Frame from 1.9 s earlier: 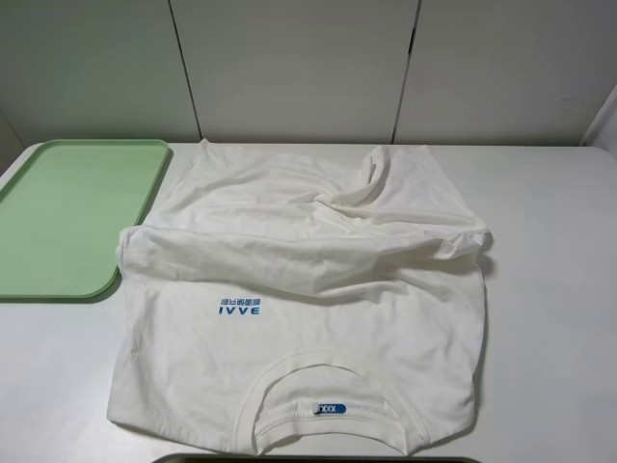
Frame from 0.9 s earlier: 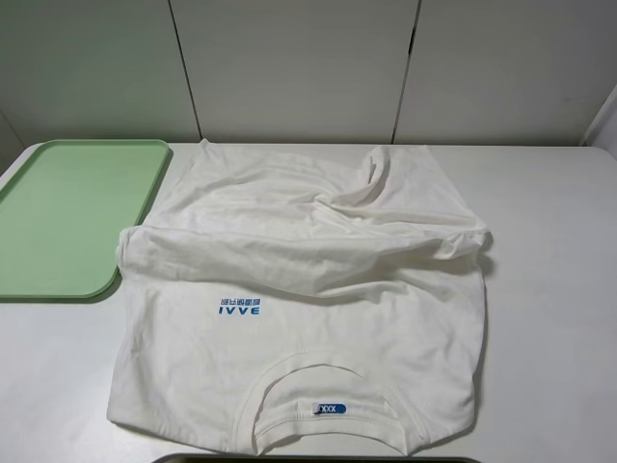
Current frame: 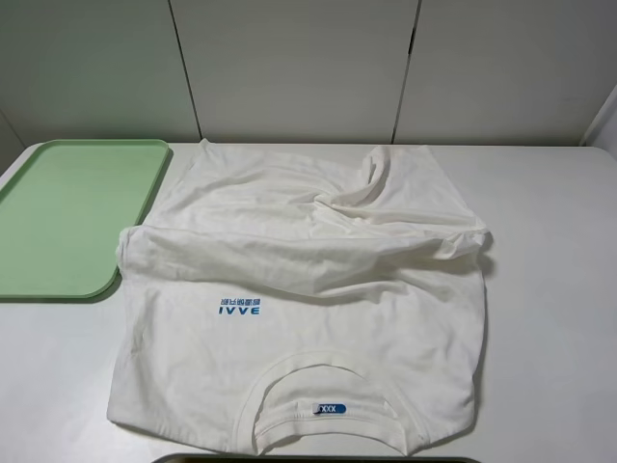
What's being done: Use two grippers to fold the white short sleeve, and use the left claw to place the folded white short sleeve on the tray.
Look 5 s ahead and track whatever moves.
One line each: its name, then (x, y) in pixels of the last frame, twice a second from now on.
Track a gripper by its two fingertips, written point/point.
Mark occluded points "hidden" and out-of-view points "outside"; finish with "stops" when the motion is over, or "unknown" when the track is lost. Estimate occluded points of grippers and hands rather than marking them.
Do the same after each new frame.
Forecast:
left gripper: outside outside outside (41, 239)/(43, 233) (69, 238)/(71, 232) (96, 245)/(99, 239) (107, 257)/(110, 251) (117, 258)/(121, 252) (126, 256)/(130, 250) (141, 246)/(142, 240) (156, 266)/(141, 257)
right gripper: outside outside (576, 229)/(573, 220) (489, 174)/(486, 166) (457, 203)/(454, 196) (456, 245)/(452, 239) (460, 261)/(456, 256) (453, 261)/(448, 256) (452, 260)/(445, 255) (457, 260)/(451, 255) (462, 260)/(456, 255)

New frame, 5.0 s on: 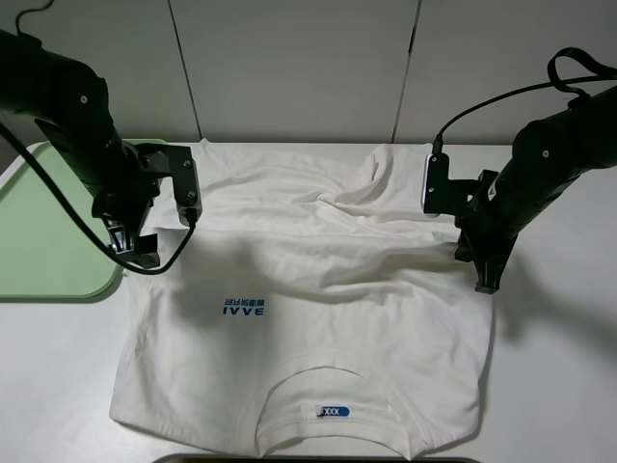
white short-sleeve shirt: (305, 301) (305, 301) (305, 301) (305, 301) (307, 292) (309, 243) (322, 142) (335, 105) (325, 150) (294, 186) (287, 194)
left gripper: (154, 266)/(141, 258) (175, 262)/(150, 243) (185, 264)/(151, 237) (176, 264)/(155, 247) (169, 240)/(161, 236) (164, 186)/(156, 182) (159, 151)/(151, 148) outside outside (138, 117)/(132, 115) (132, 126)/(127, 122)
right gripper: (462, 260)/(456, 255) (462, 260)/(456, 255) (462, 260)/(456, 255) (461, 259)/(456, 254) (466, 244)/(461, 239) (491, 169)/(486, 164) (511, 109)/(506, 104) outside outside (486, 83)/(481, 78) (465, 104)/(461, 99)

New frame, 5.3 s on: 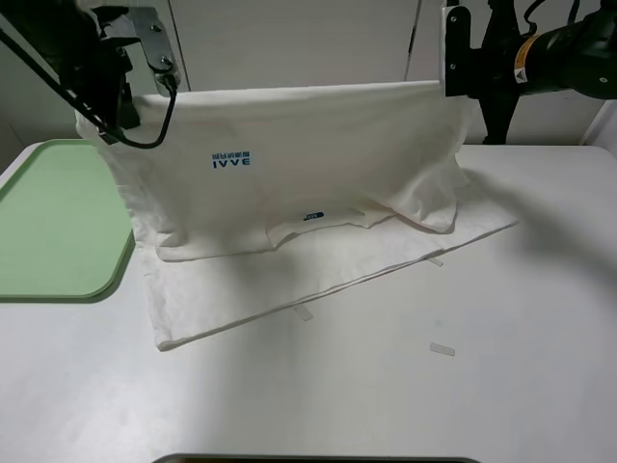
white short-sleeve shirt: (285, 195) (300, 230) (310, 247) (316, 250) stops
left gripper: (133, 127)/(127, 124) (148, 208)/(149, 203) (157, 260)/(161, 255) (152, 290)/(166, 265) (137, 267)/(167, 229) (122, 204)/(165, 170) (110, 150)/(163, 120) outside outside outside outside
right gripper: (465, 96)/(461, 92) (458, 155)/(454, 151) (456, 196)/(452, 191) (471, 217)/(455, 202) (487, 195)/(463, 173) (495, 142)/(475, 125) (501, 93)/(485, 78) (503, 56)/(492, 43) (503, 33)/(495, 21) (502, 31)/(495, 18) (500, 23)/(493, 9)

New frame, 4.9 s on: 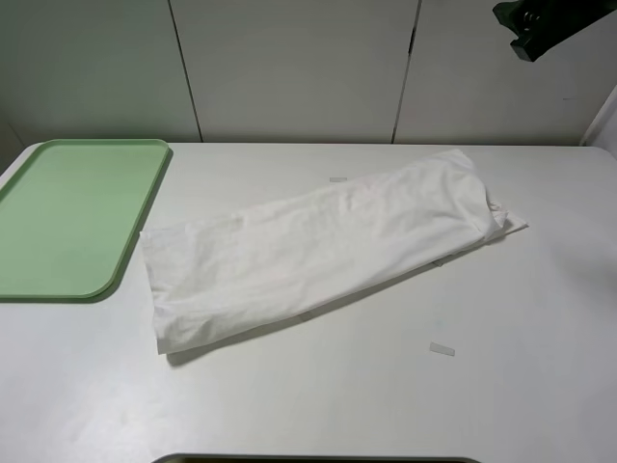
right gripper: (500, 23)/(494, 10) (500, 21)/(493, 7) (499, 21)/(493, 8) (499, 23)/(493, 8) (506, 17)/(501, 5) (512, 13)/(504, 2) (501, 59)/(495, 45) (482, 132)/(477, 120) (464, 169)/(476, 160) (451, 181)/(493, 174) (447, 203)/(491, 195)

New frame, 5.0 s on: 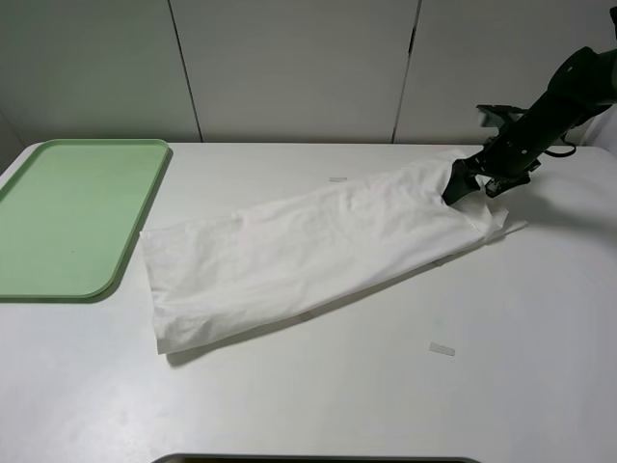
white short-sleeve shirt: (320, 251) (318, 252) (322, 250) (320, 250) (307, 255) (294, 260) stops
right gripper: (447, 203)/(491, 195) (445, 205)/(457, 198) (455, 196)/(465, 190) (450, 192)/(461, 185) (407, 198)/(425, 189) (364, 203)/(390, 193) (342, 206)/(375, 191) (341, 205)/(382, 180) (318, 201)/(364, 178) (285, 211)/(333, 192) (342, 182)/(377, 164)

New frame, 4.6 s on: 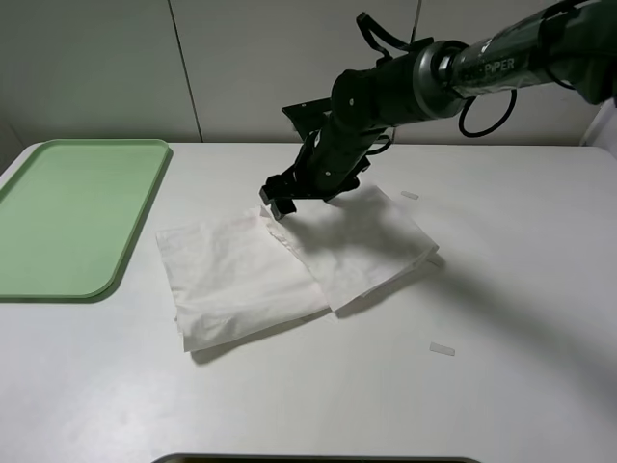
right gripper: (278, 218)/(327, 200) (367, 168)/(397, 150) (456, 117)/(467, 100) (527, 77)/(523, 61) outside outside outside outside outside outside outside

